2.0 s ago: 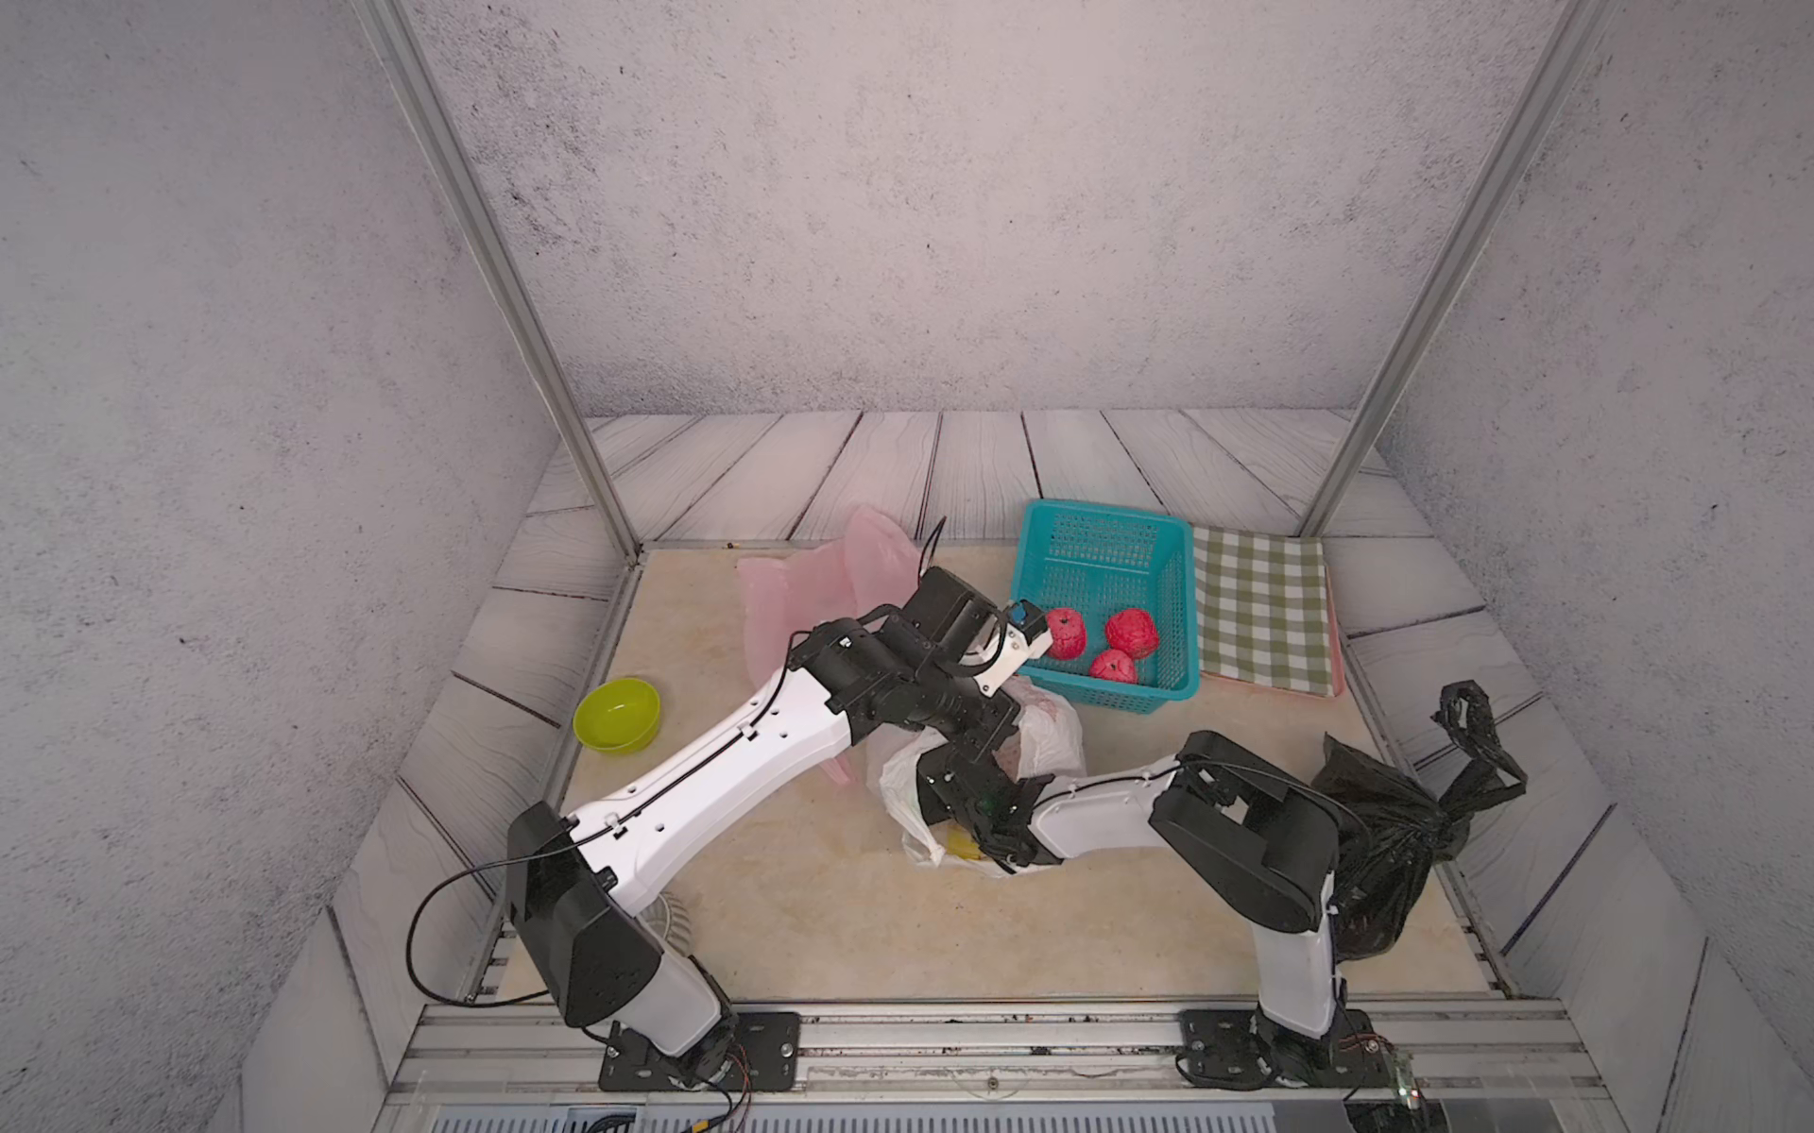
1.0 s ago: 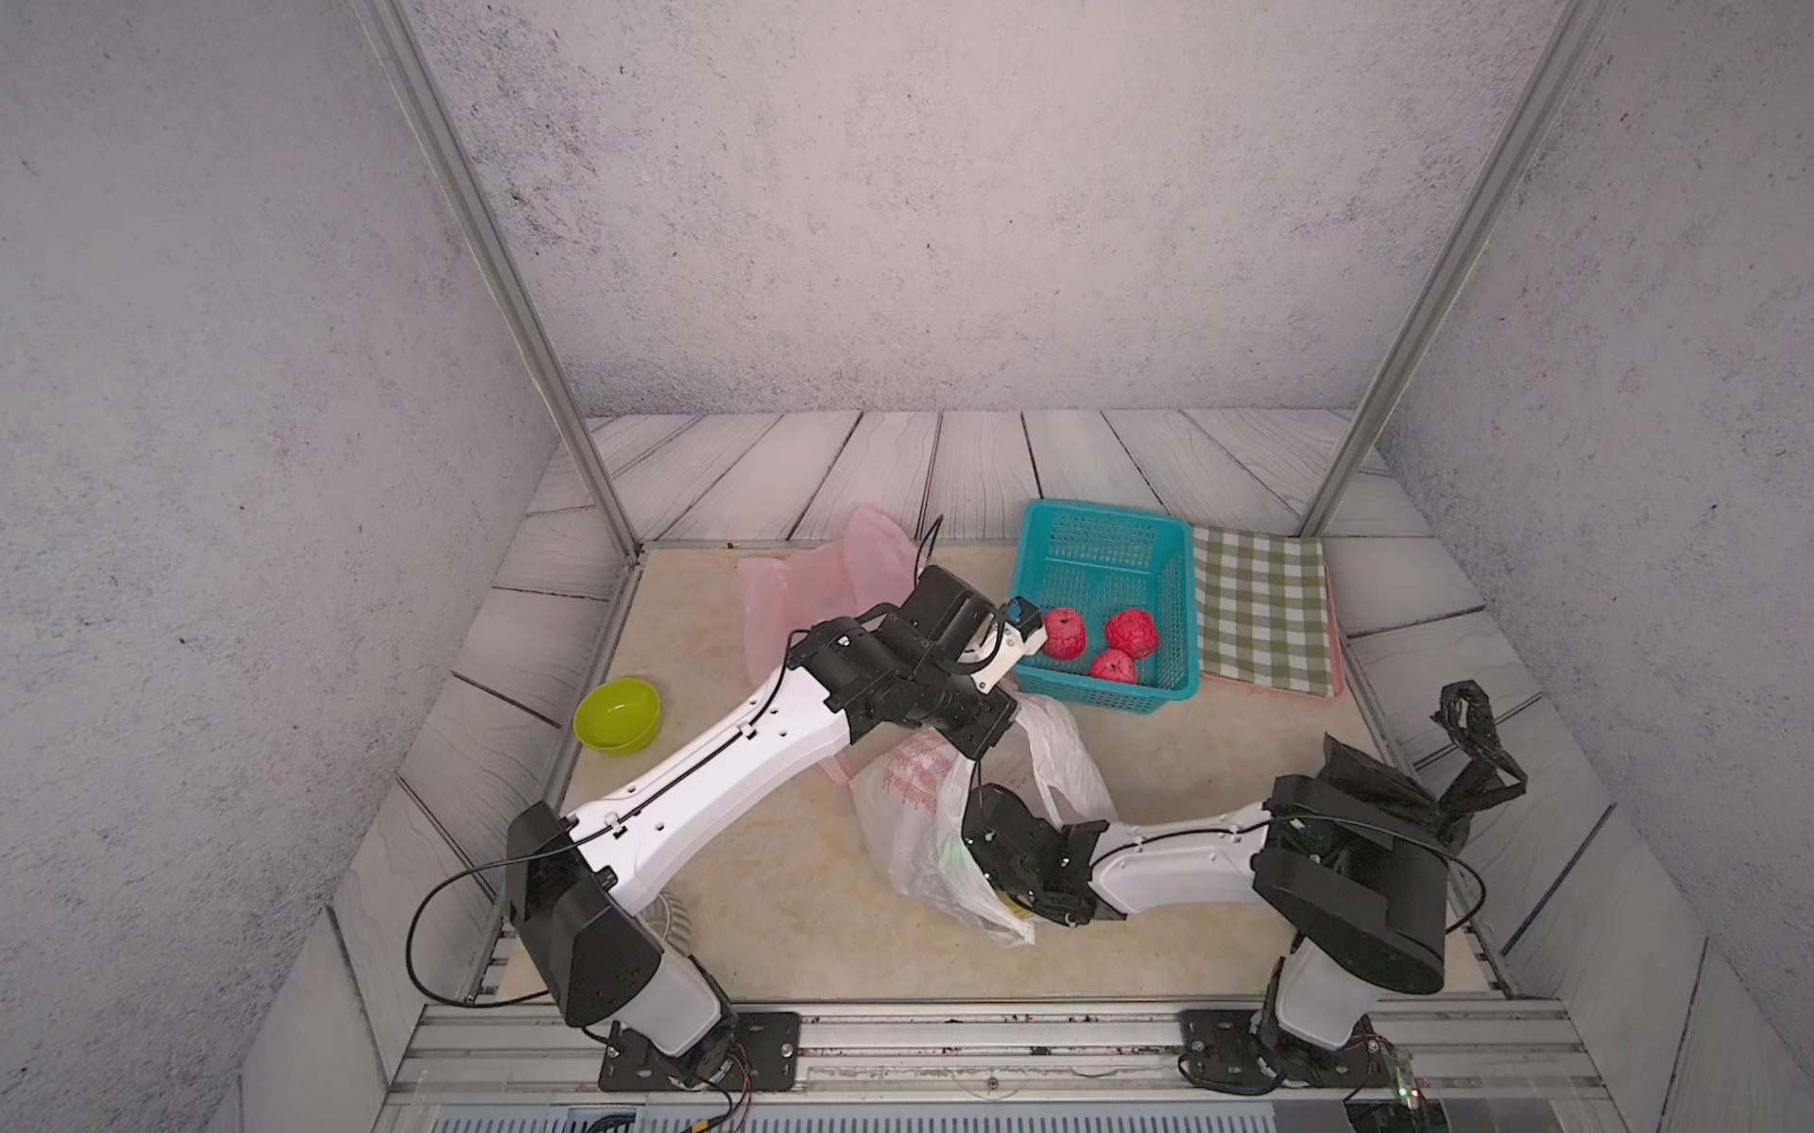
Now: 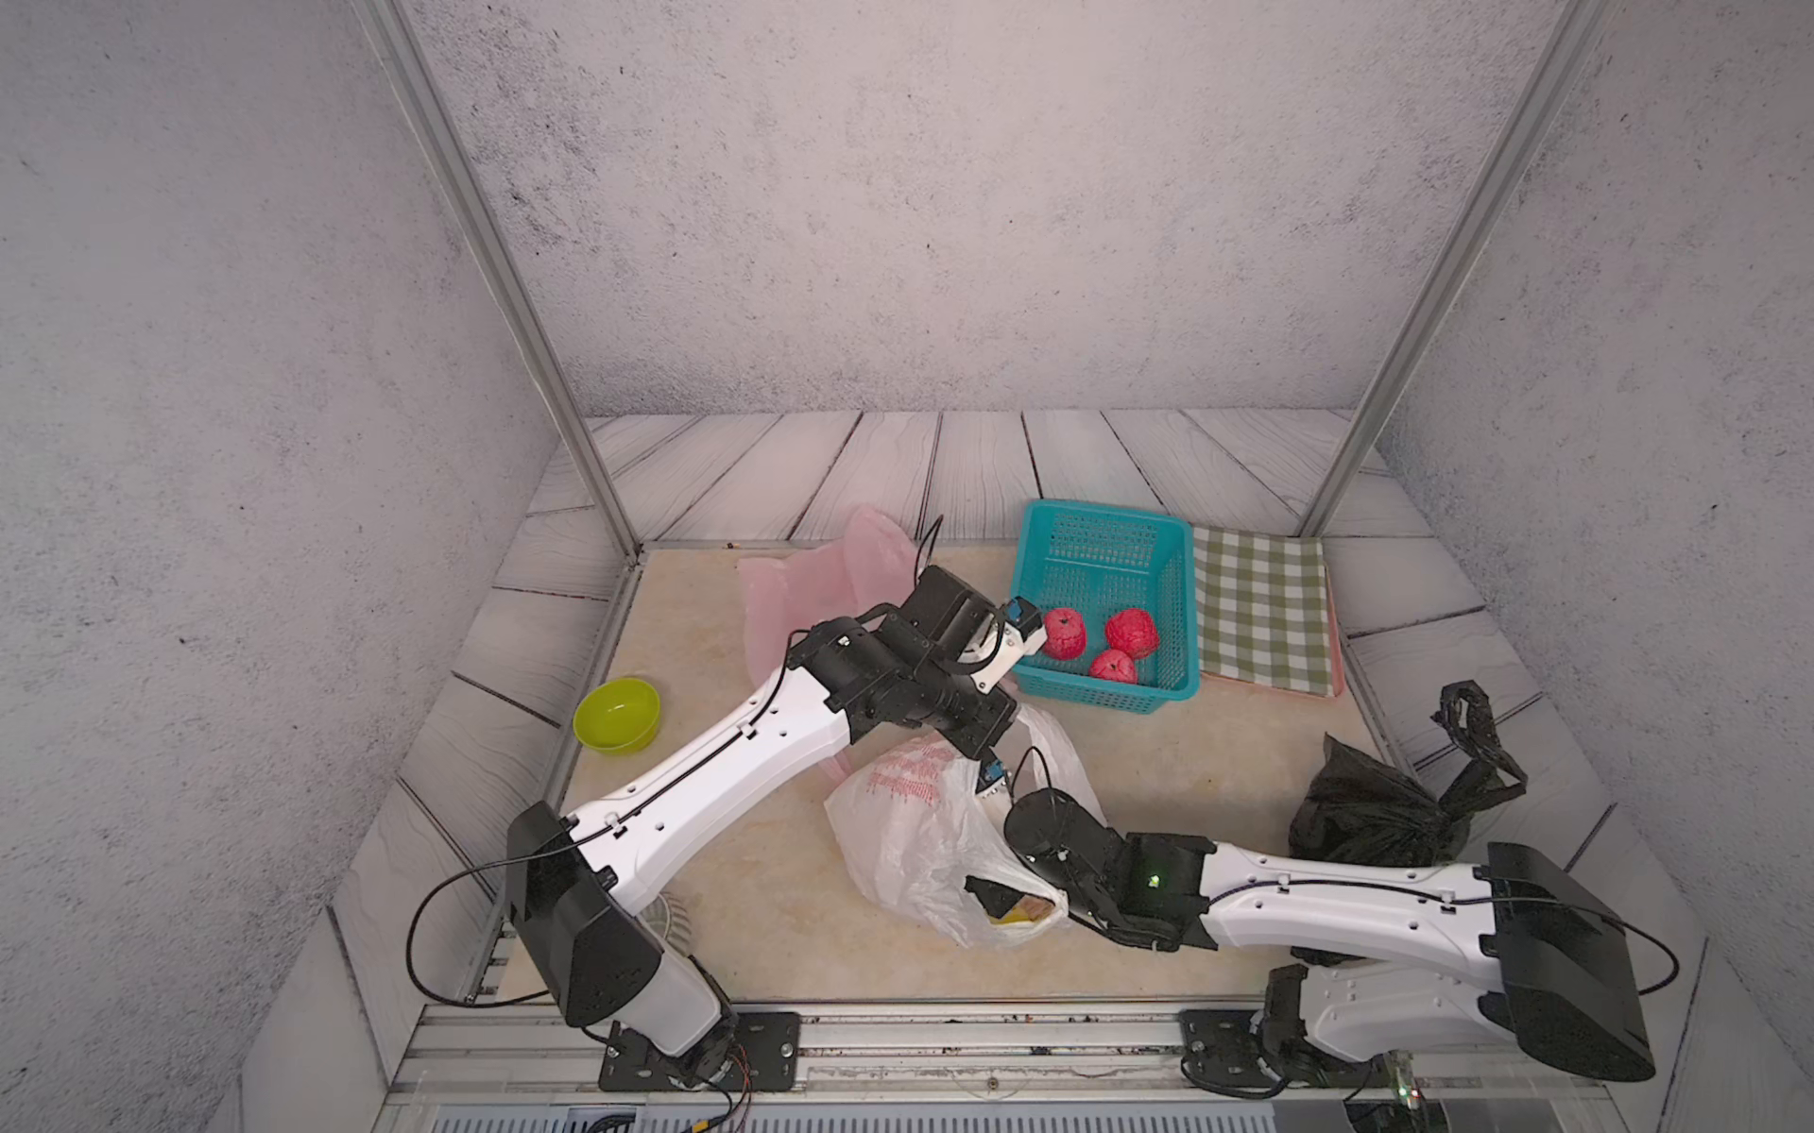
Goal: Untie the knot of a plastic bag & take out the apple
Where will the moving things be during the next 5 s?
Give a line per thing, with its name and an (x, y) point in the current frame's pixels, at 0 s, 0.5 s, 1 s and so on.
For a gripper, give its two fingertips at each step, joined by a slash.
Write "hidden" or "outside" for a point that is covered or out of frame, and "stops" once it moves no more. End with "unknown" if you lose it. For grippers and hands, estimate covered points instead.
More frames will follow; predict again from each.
white plastic bag with red print: (958, 821) (975, 821) (981, 819) (986, 817) (989, 816) (989, 816) (988, 816) (986, 816) (984, 816) (990, 832) (999, 854)
red apple: hidden (1003, 816) (1043, 802) (1103, 686) hidden hidden hidden hidden (1085, 572) stops
robot's left gripper: (1009, 720)/(1010, 722) (1008, 720)/(1009, 722) (1007, 720)/(1009, 721) (1005, 719)/(1006, 721) (1005, 719)/(1006, 721) (1004, 718)/(1006, 719) (1002, 714)/(1004, 715) (1001, 713)/(1003, 714) (1001, 712)/(1002, 714) (986, 693)/(1026, 728) (995, 784)/(1027, 801)
robot's right gripper: (933, 859)/(973, 825) (969, 838)/(1012, 806) (1007, 818)/(1052, 785) (1055, 716)/(1111, 686) (1105, 565)/(1164, 560) (1105, 578)/(1151, 585) (1068, 596)/(1113, 601) (1063, 605)/(1117, 610) (1073, 613)/(1126, 619) (1091, 626)/(1144, 628) (1015, 769)/(1064, 755)

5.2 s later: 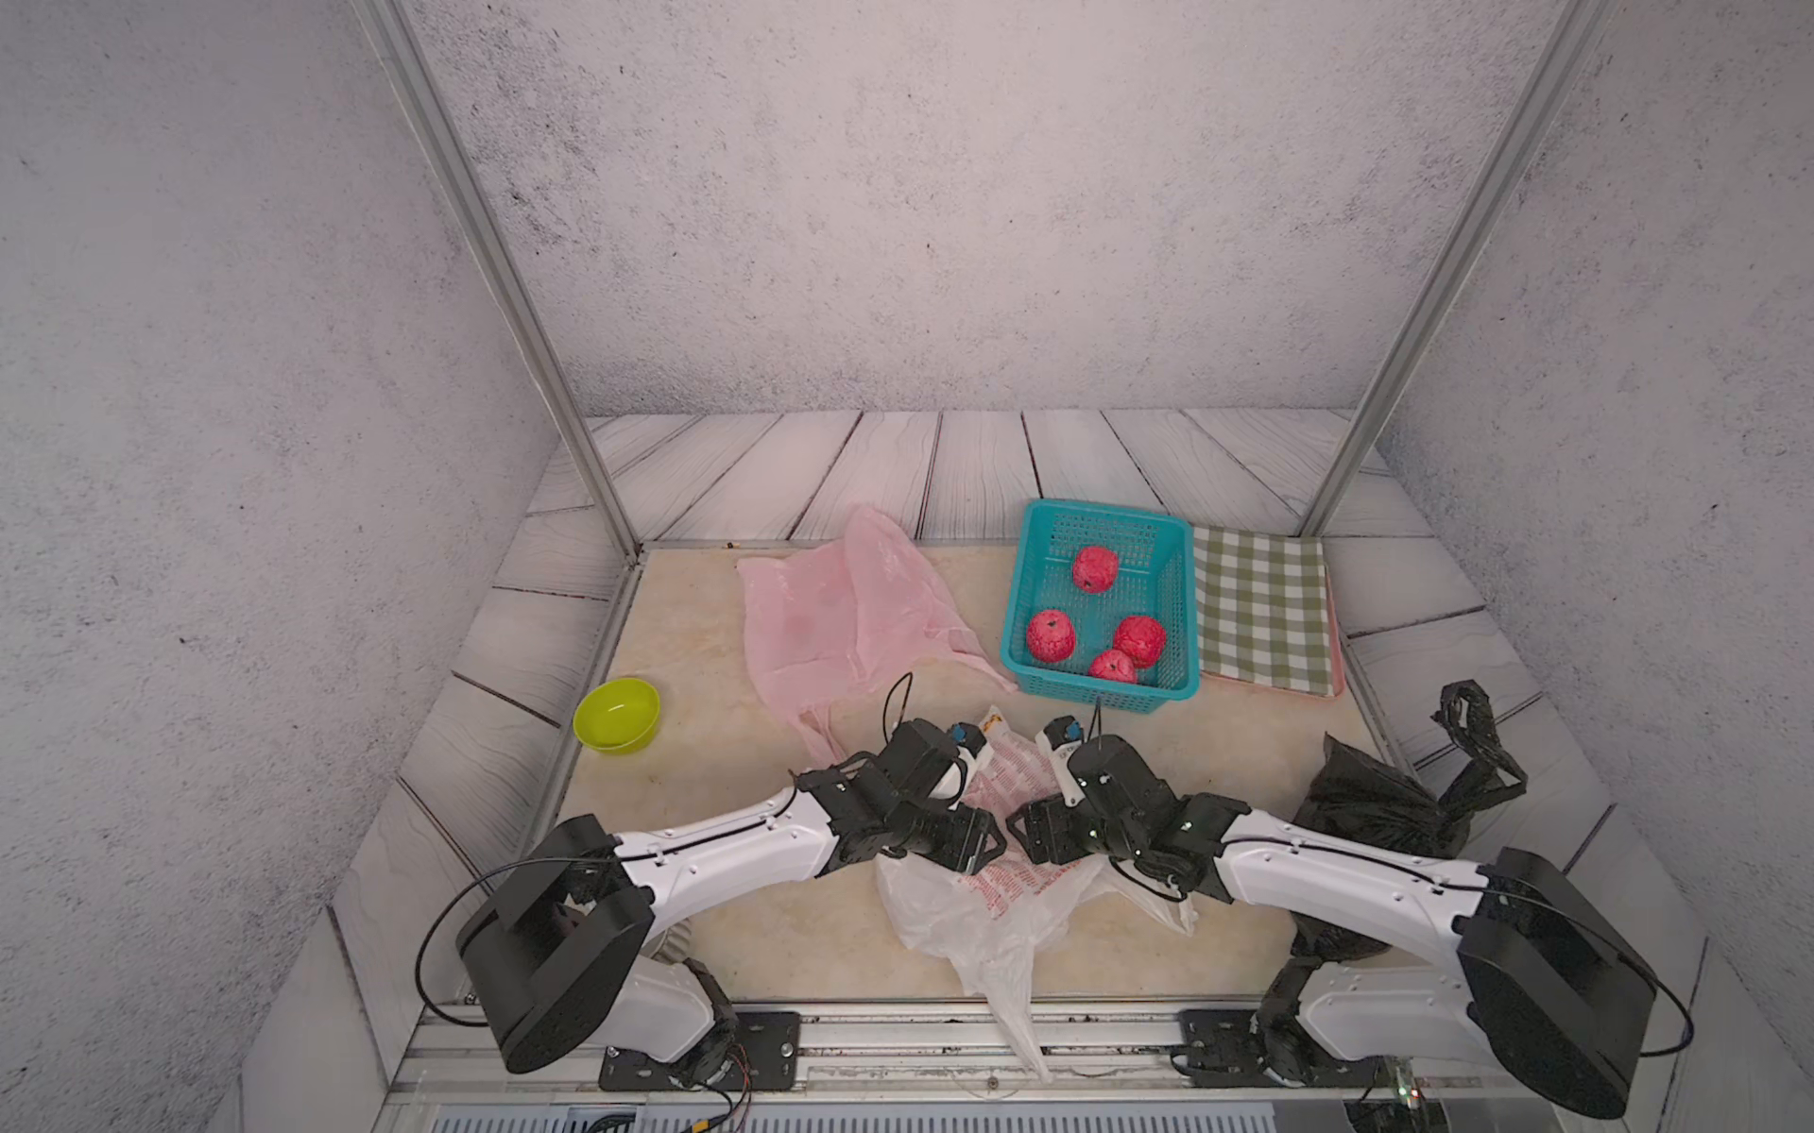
white plastic bag with red print: (1003, 864) (998, 870) (1001, 864) (998, 864) (990, 859) (986, 843) (969, 784) (899, 591) (832, 548) (820, 585) (817, 604)
robot's left gripper: (973, 834)/(1006, 847) (959, 859)/(992, 868) (935, 841)/(984, 853) (879, 931)/(942, 913) (886, 912)/(953, 887) (923, 891)/(927, 889) (905, 818)/(907, 818) (836, 583)/(838, 582) (778, 536)/(780, 535) (754, 616)/(767, 597) (704, 577)/(747, 536)
robot's right gripper: (1010, 822)/(1058, 808) (1010, 852)/(1058, 841) (1048, 814)/(1099, 798) (1059, 822)/(1116, 806) (1037, 827)/(1096, 811) (1020, 842)/(1075, 828) (1071, 786)/(1128, 770) (1099, 817)/(1155, 801) (1081, 830)/(1135, 814) (1084, 847)/(1139, 832) (1074, 826)/(1132, 808)

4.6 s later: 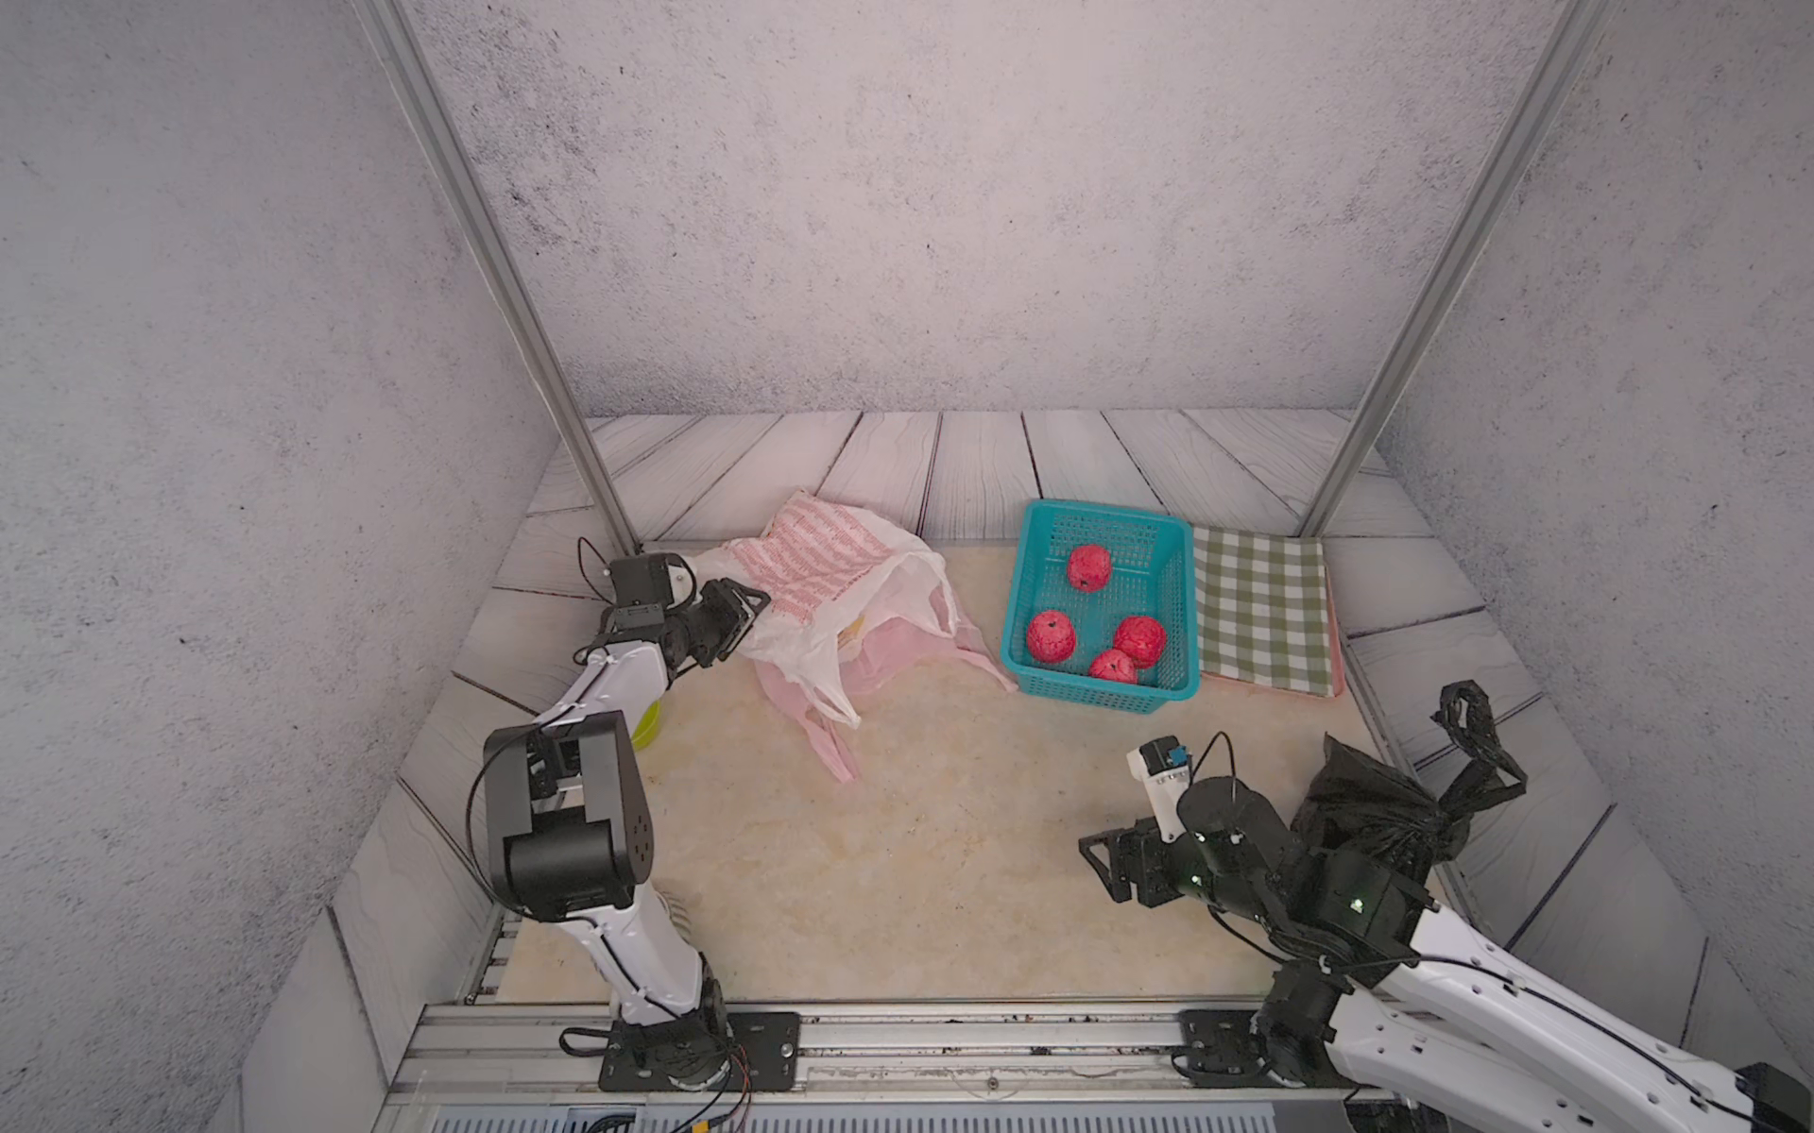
black plastic bag: (1378, 830) (1378, 830) (1378, 830) (1378, 830) (1378, 830) (1378, 830) (1378, 830) (1366, 831) (1285, 807) (1062, 776) (861, 819)
robot's left gripper: (752, 619)/(768, 595) (705, 564)/(750, 527) (765, 565)/(810, 544) (770, 569)/(814, 547) (777, 572)/(817, 548) (777, 572)/(815, 547) (777, 572)/(814, 546) (778, 570)/(814, 544) (772, 570)/(804, 543) (753, 573)/(775, 538) (818, 578)/(851, 554)
robot's right gripper: (1081, 845)/(1136, 829) (1074, 818)/(1133, 800) (1148, 738)/(1224, 738) (1332, 700)/(1425, 735) (1314, 661)/(1426, 692) (1383, 709)/(1486, 772) (1463, 708)/(1571, 788) (1437, 737)/(1536, 810) (1332, 709)/(1334, 710) (1106, 659)/(1107, 659) (1124, 827)/(1160, 835)

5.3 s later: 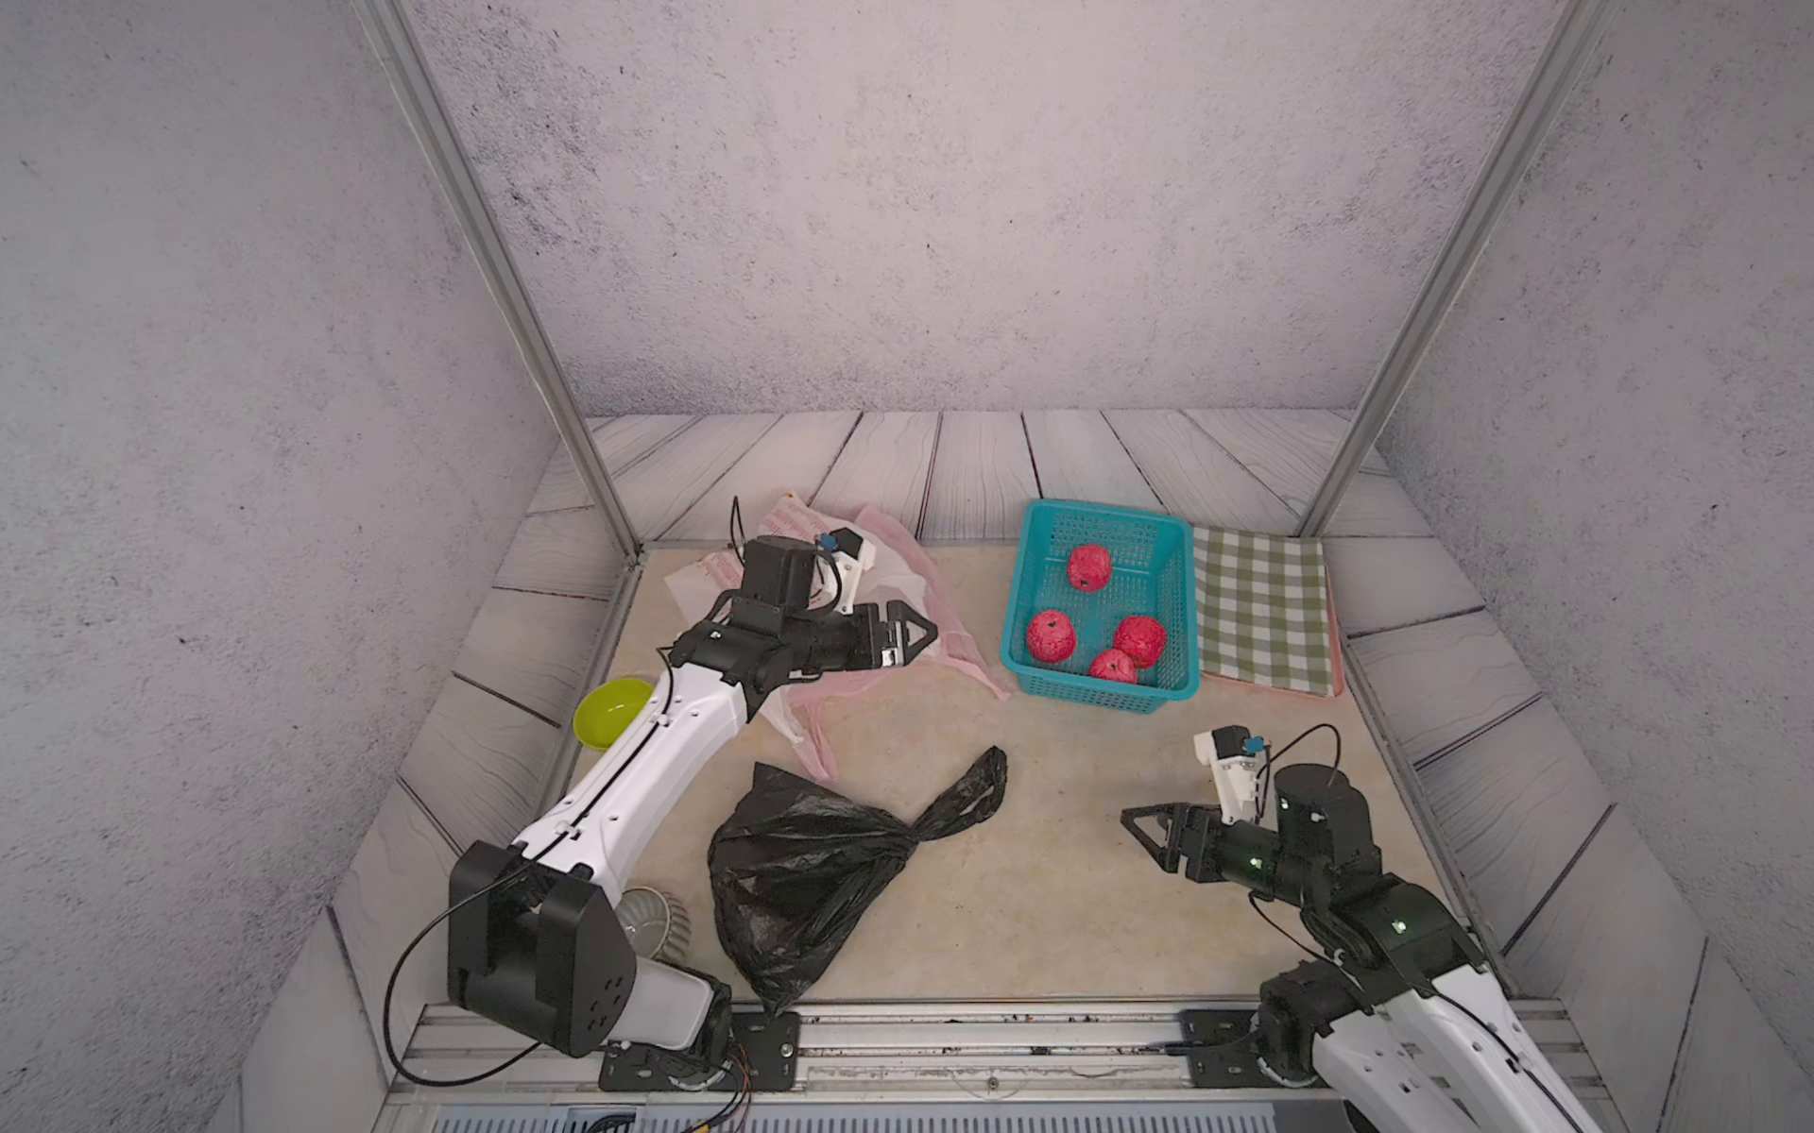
black plastic bag: (822, 867) (828, 865) (915, 876) (972, 882) (972, 874) (970, 860) (965, 838) (983, 816) (1020, 810) (1021, 839) (1028, 876)
robot's left gripper: (887, 638)/(936, 632) (883, 818)/(947, 818) (1012, 837)/(1060, 844) (1003, 810)/(1056, 834) (942, 916)/(978, 945) (962, 906)/(1001, 946) (969, 920)/(970, 922) (934, 899)/(936, 901) (950, 884)/(952, 885) (900, 914)/(902, 914) (908, 877)/(970, 911)
robot's right gripper: (1121, 817)/(1155, 819) (1099, 824)/(1128, 823) (1131, 805)/(1164, 801) (1115, 807)/(1151, 809) (1042, 855)/(1071, 856) (1018, 873)/(1043, 873) (1029, 850)/(1029, 850) (1073, 774)/(1074, 774) (1126, 767)/(1127, 767) (1140, 774)/(1144, 776) (1164, 746)/(1198, 758)

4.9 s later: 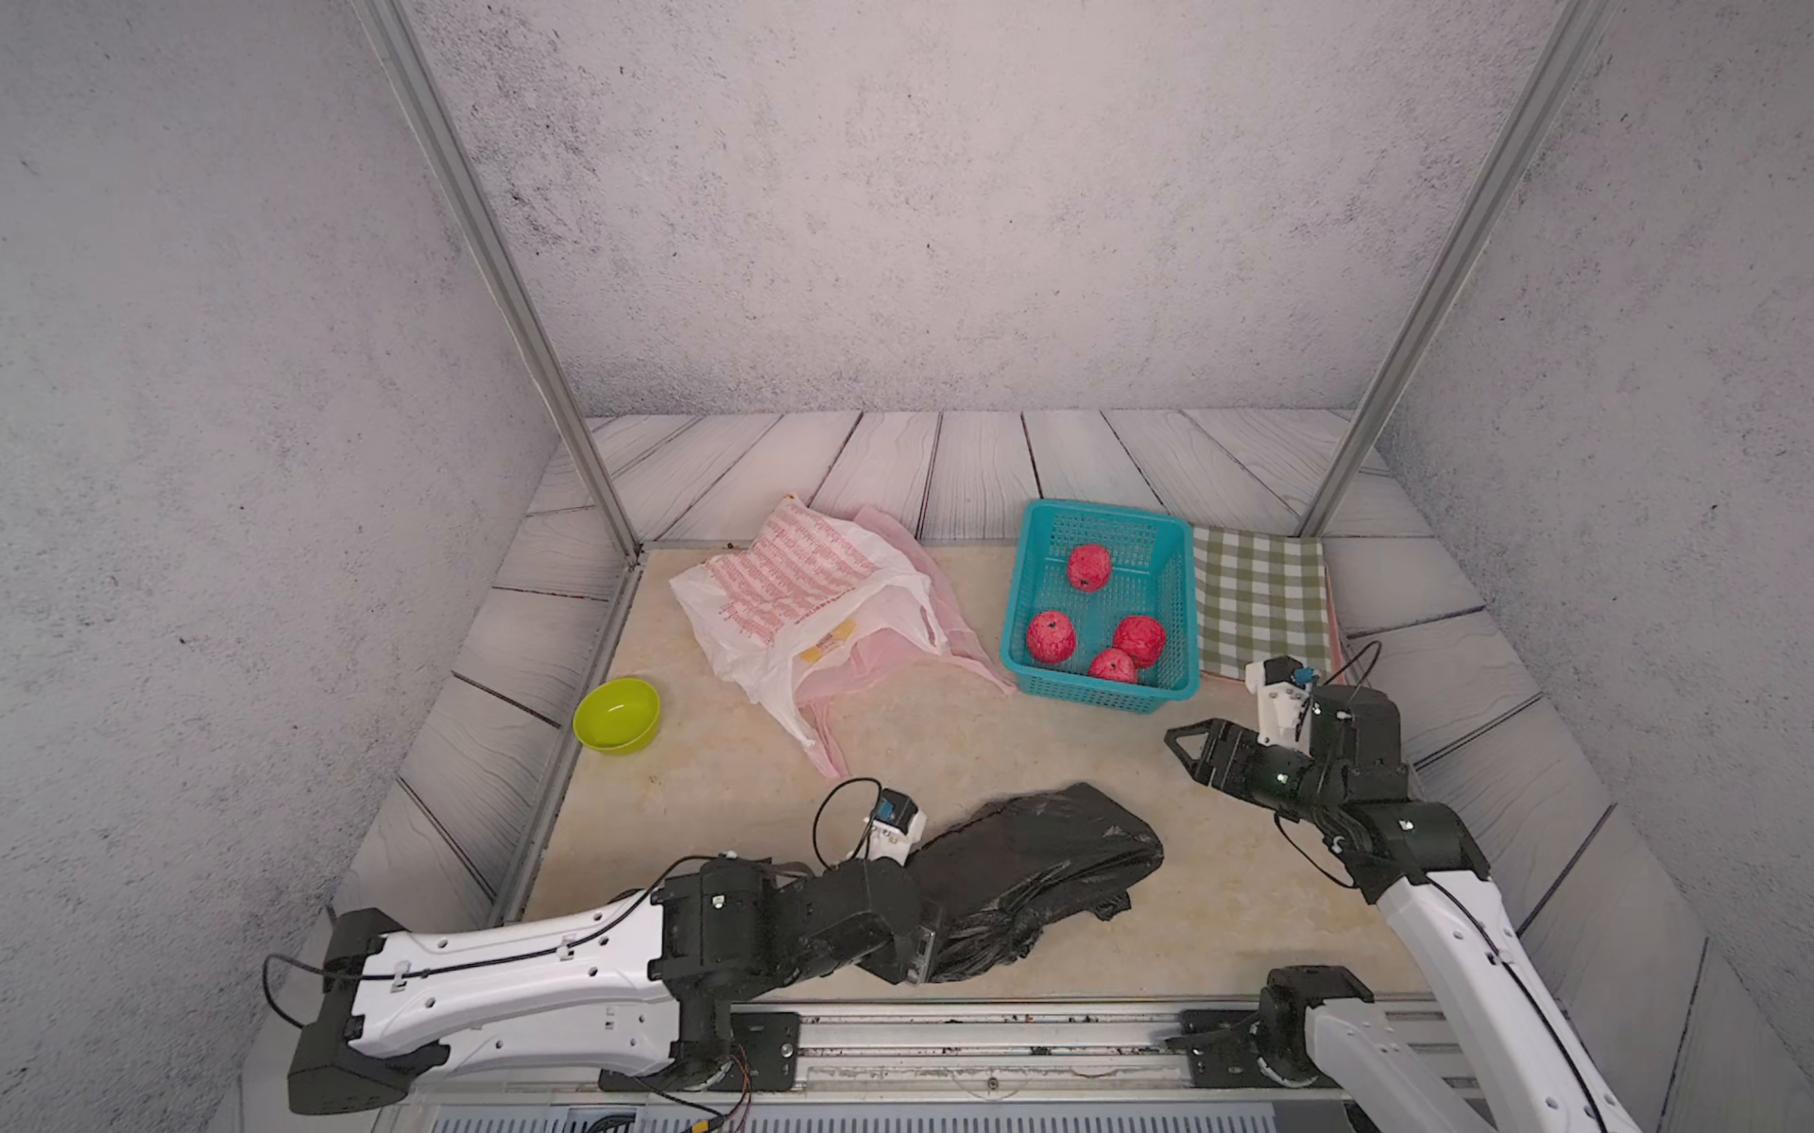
black plastic bag: (1026, 875) (1036, 878) (1040, 878) (1042, 878) (1040, 875) (1020, 864) (994, 863) (993, 857) (1011, 834) (1029, 824) (1066, 810)
robot's left gripper: (888, 896)/(949, 924) (968, 918)/(1008, 974) (1021, 933)/(1054, 999) (1003, 916)/(1037, 979) (998, 918)/(1031, 981) (1001, 934)/(1030, 1001) (1009, 909)/(1046, 976) (947, 880)/(984, 924) (912, 897)/(914, 899) (899, 897)/(901, 899) (818, 870)/(858, 896)
robot's right gripper: (1167, 736)/(1203, 750) (1098, 859)/(1128, 853) (1086, 913)/(1121, 920) (1087, 923)/(1119, 937) (1083, 943)/(1107, 955) (1074, 896)/(1075, 897) (1044, 859)/(1045, 860) (1034, 832)/(1034, 832) (1083, 776)/(1083, 777) (1147, 761)/(1148, 763) (1208, 719)/(1212, 738)

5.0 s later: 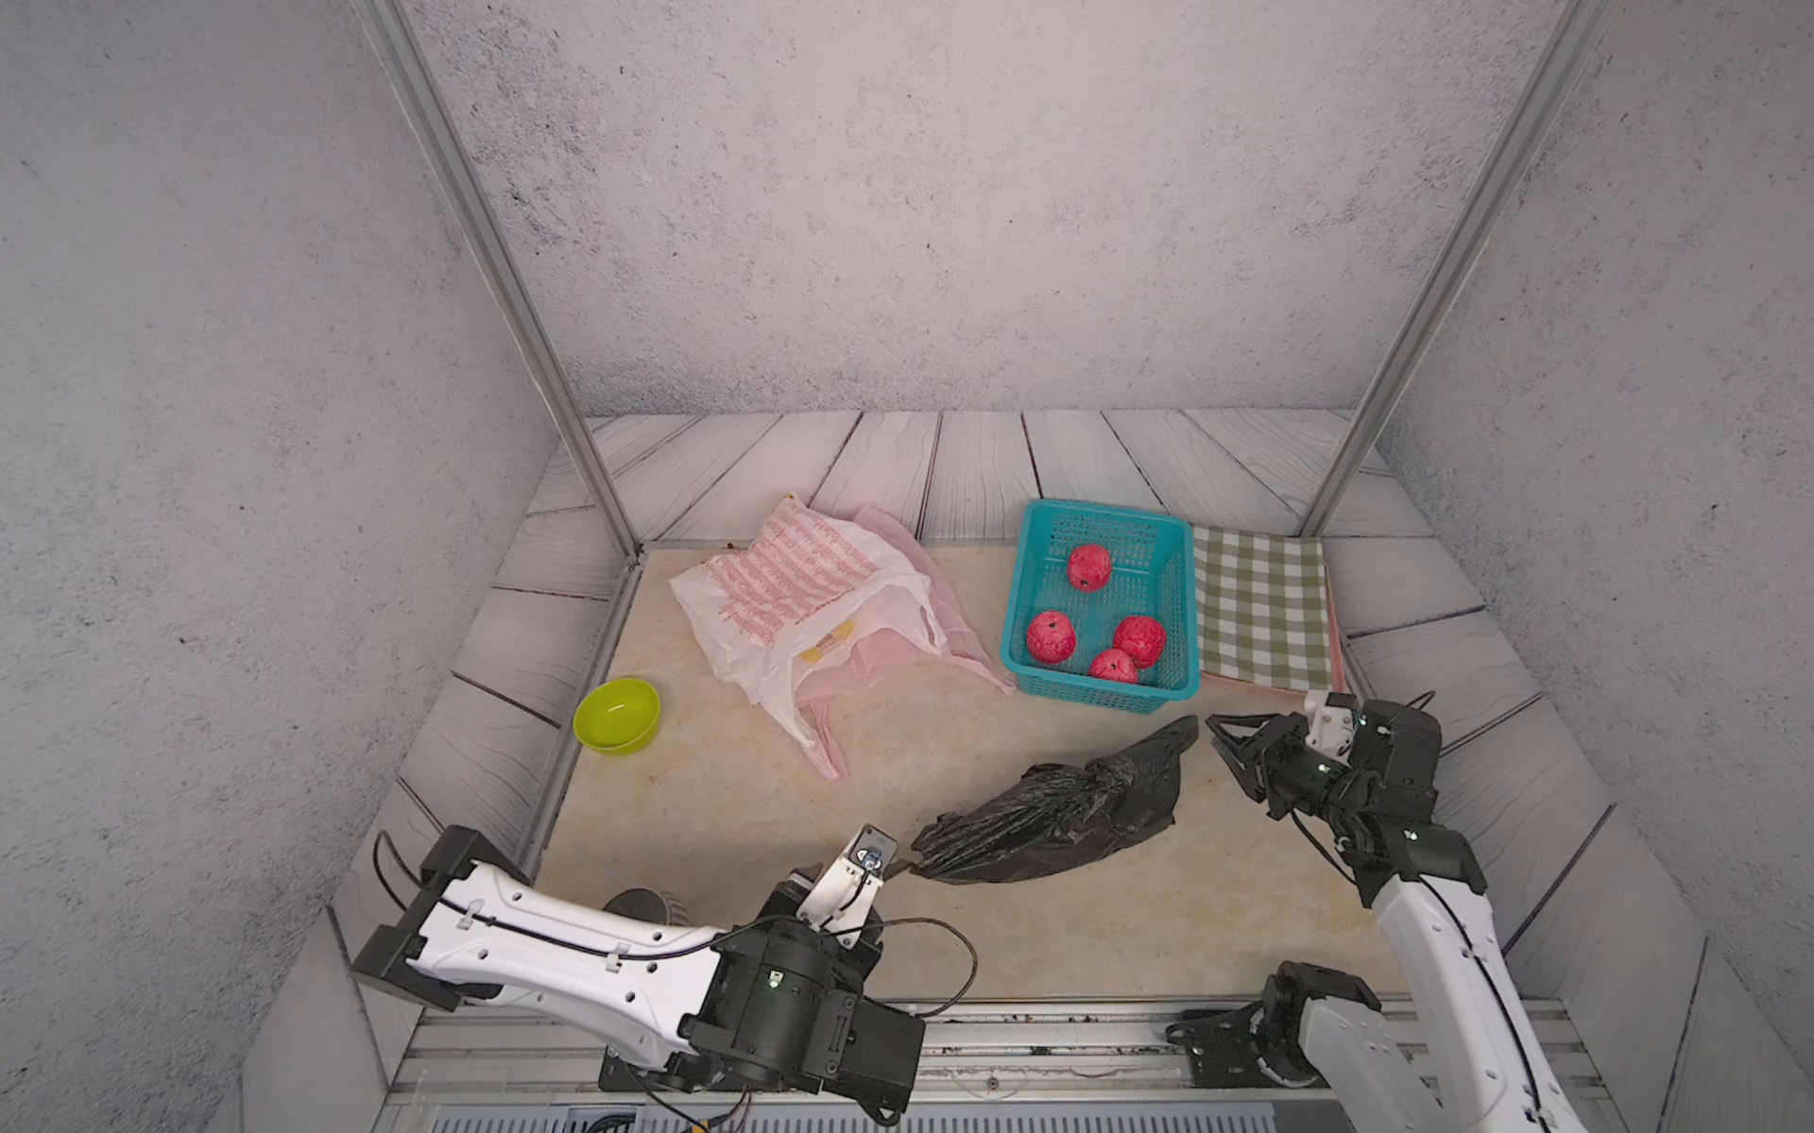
black plastic bag: (1066, 810) (1071, 813) (1080, 815) (1089, 818) (1082, 815) (1064, 838) (1057, 847) (1057, 847) (1054, 844) (1054, 841) (1071, 819)
robot's left gripper: (818, 870)/(858, 896) (921, 808)/(974, 862) (1018, 787)/(1074, 866) (987, 820)/(1047, 887) (1018, 844)/(1062, 899) (1044, 798)/(1102, 864) (1107, 776)/(1150, 859) (1105, 794)/(1115, 814) (1088, 793)/(1095, 805) (1093, 797)/(1100, 808) (961, 779)/(967, 789)
robot's right gripper: (1208, 719)/(1212, 738) (1180, 730)/(1190, 761) (1146, 778)/(1164, 810) (1140, 772)/(1159, 803) (1126, 781)/(1143, 802) (1129, 775)/(1157, 785) (1188, 787)/(1214, 813) (1163, 776)/(1173, 790) (1150, 762)/(1163, 788) (1142, 744)/(1142, 745) (1174, 704)/(1175, 705)

